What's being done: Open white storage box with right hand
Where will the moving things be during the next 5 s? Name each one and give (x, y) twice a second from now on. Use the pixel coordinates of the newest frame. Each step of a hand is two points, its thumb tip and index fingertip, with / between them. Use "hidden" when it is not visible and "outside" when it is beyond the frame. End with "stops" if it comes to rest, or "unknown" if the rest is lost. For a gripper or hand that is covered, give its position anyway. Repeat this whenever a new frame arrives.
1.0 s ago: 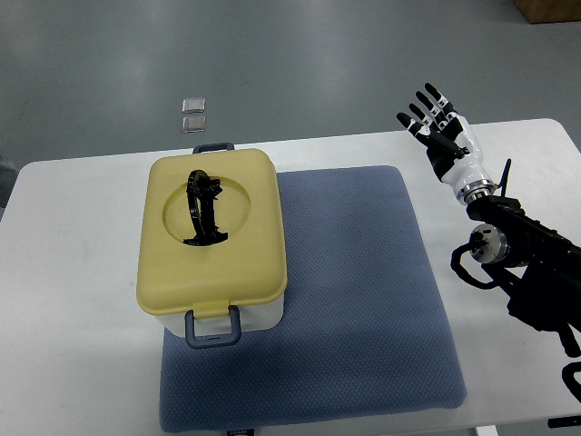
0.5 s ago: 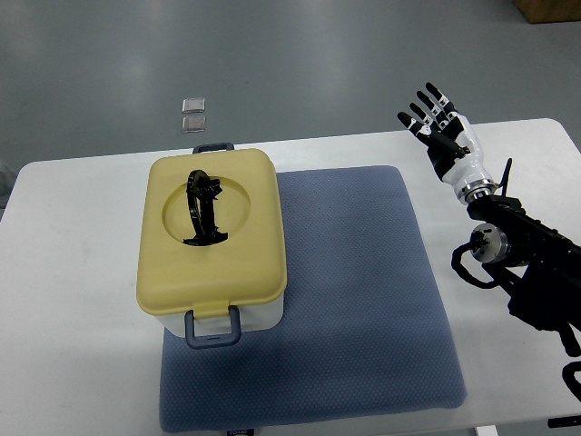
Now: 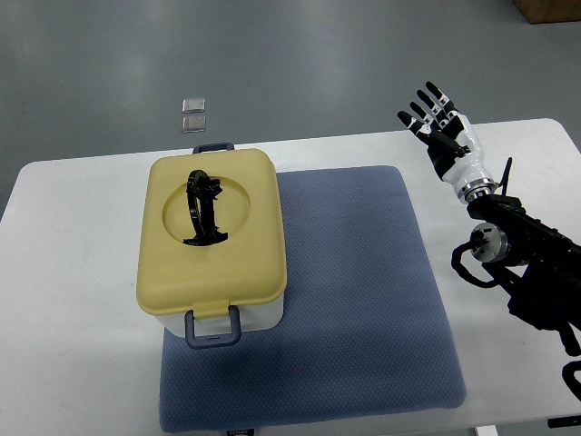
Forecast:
yellow lid with black handle: (211, 226) (211, 226) (211, 226) (211, 226) (211, 226) (211, 226) (211, 226) (211, 227) (212, 228) (217, 210) (256, 165)
white and black robot hand: (400, 114)/(428, 84) (398, 94)/(428, 61) (369, 64)/(394, 21) (310, 78)/(294, 23) (252, 153)/(169, 92) (239, 213)/(149, 191) (240, 214)/(161, 200) (233, 207)/(174, 201) (225, 201)/(186, 203) (232, 174)/(204, 177) (274, 127)/(247, 121)

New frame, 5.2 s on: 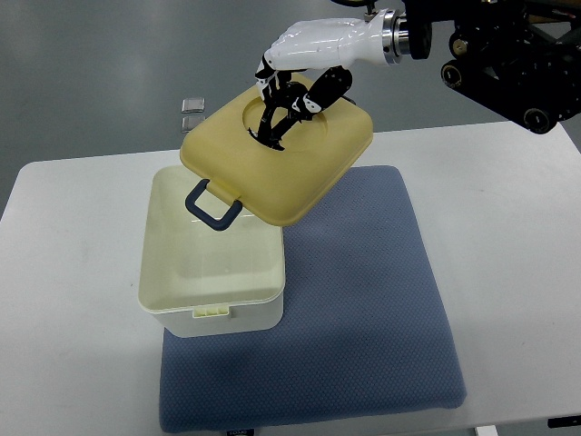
yellow lid with black handle: (278, 148) (318, 140) (350, 153) (380, 185) (375, 212) (370, 225) stops
white and black robot hand: (293, 111)/(268, 103) (345, 103)/(318, 94) (381, 122)/(356, 111) (401, 158)/(379, 148) (394, 192)/(372, 183) (381, 212)/(351, 196) (381, 224)/(335, 185) (371, 195)/(330, 136) (353, 139)/(331, 64) (371, 111)/(378, 52) (397, 107)/(426, 73)

